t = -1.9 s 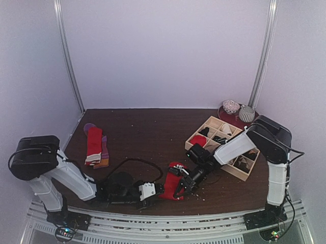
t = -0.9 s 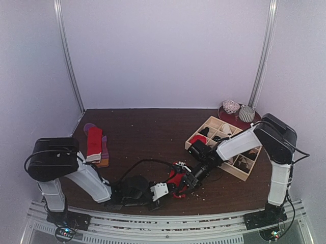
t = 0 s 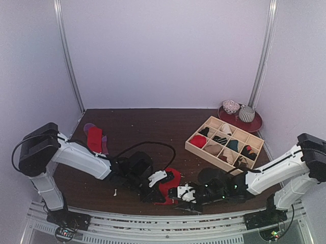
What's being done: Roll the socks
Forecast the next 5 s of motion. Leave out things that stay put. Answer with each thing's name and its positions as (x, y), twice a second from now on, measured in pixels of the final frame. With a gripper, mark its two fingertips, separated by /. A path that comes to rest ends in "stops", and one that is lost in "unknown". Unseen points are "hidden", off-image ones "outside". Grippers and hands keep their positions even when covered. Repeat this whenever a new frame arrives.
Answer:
red sock: (168, 187) (167, 186) (166, 186) (167, 187) (170, 188) (173, 187) (174, 185) (172, 186) (169, 191) (171, 194) (172, 194)
robot's left gripper: (164, 201)/(164, 201) (164, 202)/(164, 202) (155, 178)/(157, 187) (157, 193)/(158, 203) (166, 197)/(166, 200) (166, 192)/(166, 192) (167, 193)/(167, 193) (159, 190)/(161, 194) (153, 187)/(155, 202) (165, 199)/(166, 206) (167, 201)/(167, 201)
robot's right gripper: (174, 206)/(174, 197) (170, 201)/(170, 195) (170, 200)/(170, 198) (171, 199)/(172, 198) (171, 201)/(172, 201) (171, 189)/(174, 184) (174, 202)/(175, 194) (171, 196)/(171, 194) (169, 201)/(170, 200) (170, 204)/(171, 204) (172, 193)/(174, 189)

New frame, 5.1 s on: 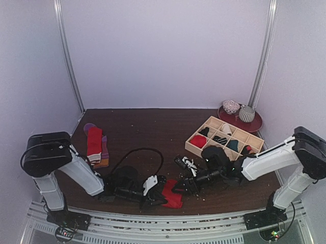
red sock: (172, 194) (172, 191) (172, 190) (172, 191) (170, 194) (168, 196) (167, 196) (169, 195) (168, 195) (167, 194) (163, 193)
robot's left gripper: (166, 201)/(166, 201) (167, 197)/(167, 198) (167, 198)/(167, 198) (157, 189)/(162, 202) (147, 174)/(153, 195) (156, 183)/(158, 199) (163, 196)/(164, 207) (166, 200)/(166, 200) (165, 198)/(165, 199) (165, 199)/(165, 199) (155, 193)/(157, 203)
robot's right gripper: (172, 190)/(174, 186) (170, 207)/(172, 198) (172, 201)/(176, 192) (175, 200)/(177, 198) (171, 205)/(172, 203) (169, 204)/(170, 203) (170, 203)/(170, 202) (175, 197)/(178, 194) (176, 203)/(179, 191) (172, 207)/(174, 196) (170, 199)/(171, 195)

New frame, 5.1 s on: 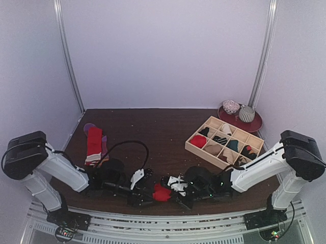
robot's left gripper: (155, 192)/(157, 203) (160, 193)/(161, 206) (155, 193)/(157, 205) (152, 194)/(154, 205) (151, 191)/(154, 203) (155, 193)/(157, 204) (159, 200)/(159, 200) (162, 198)/(162, 199) (162, 199)/(162, 199) (156, 197)/(159, 203) (151, 191)/(155, 203)
robot's right gripper: (169, 199)/(171, 196) (165, 201)/(167, 199) (167, 201)/(168, 199) (168, 202)/(169, 200) (168, 202)/(169, 200) (168, 202)/(169, 200) (168, 202)/(170, 200) (177, 195)/(180, 185) (172, 202)/(174, 189) (168, 196)/(169, 192) (169, 203)/(170, 199)

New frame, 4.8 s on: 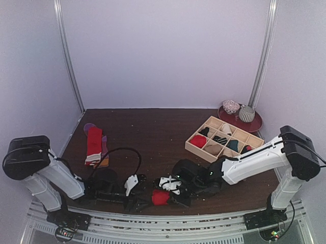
red sock: (161, 197) (162, 198) (164, 197) (167, 197) (167, 197) (169, 197) (171, 197) (170, 197) (170, 197) (171, 198) (180, 174)
robot's left gripper: (149, 193)/(152, 204) (158, 197)/(160, 210) (161, 201)/(161, 204) (163, 202)/(163, 203) (161, 201)/(162, 202) (164, 201)/(164, 202) (164, 201)/(165, 202) (165, 200)/(165, 201) (165, 200)/(165, 201) (165, 200)/(165, 201) (148, 179)/(155, 189)
robot's right gripper: (168, 201)/(169, 197) (167, 203)/(169, 199) (168, 203)/(170, 200) (172, 191)/(180, 174) (176, 160)/(191, 146) (170, 177)/(175, 166) (174, 197)/(176, 188) (172, 203)/(176, 191) (170, 199)/(175, 188) (170, 197)/(170, 196) (179, 176)/(180, 175)

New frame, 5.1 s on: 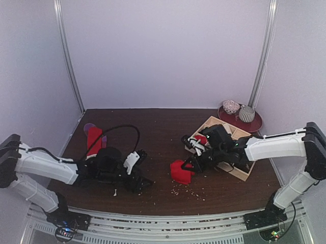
red sock: (181, 172) (210, 129) (233, 121) (238, 125) (240, 121) hidden hidden hidden hidden hidden (241, 136)
robot's left gripper: (144, 173)/(153, 183) (129, 148)/(144, 160) (127, 144)/(143, 156) (128, 142)/(144, 153) (128, 143)/(144, 155) (129, 143)/(145, 154) (128, 142)/(145, 154) stops
robot's right gripper: (183, 166)/(184, 165) (215, 124)/(216, 124) (239, 119)/(240, 118) (242, 123)/(243, 122) (252, 119)/(253, 119) (252, 128)/(254, 128) (247, 128)/(248, 128) (245, 132)/(246, 132) (242, 135)/(243, 135) (241, 136)/(242, 136) (238, 136)/(245, 136)

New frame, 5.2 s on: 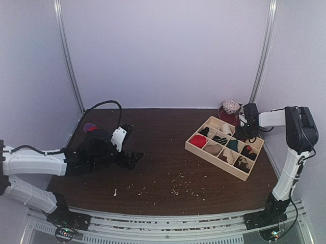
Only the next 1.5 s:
robot's left gripper: (126, 142)/(142, 153) (126, 141)/(142, 153) (125, 141)/(141, 152) (120, 139)/(137, 149)
robot's right gripper: (237, 136)/(245, 135) (238, 133)/(247, 132) (238, 129)/(243, 129) (237, 134)/(241, 134)

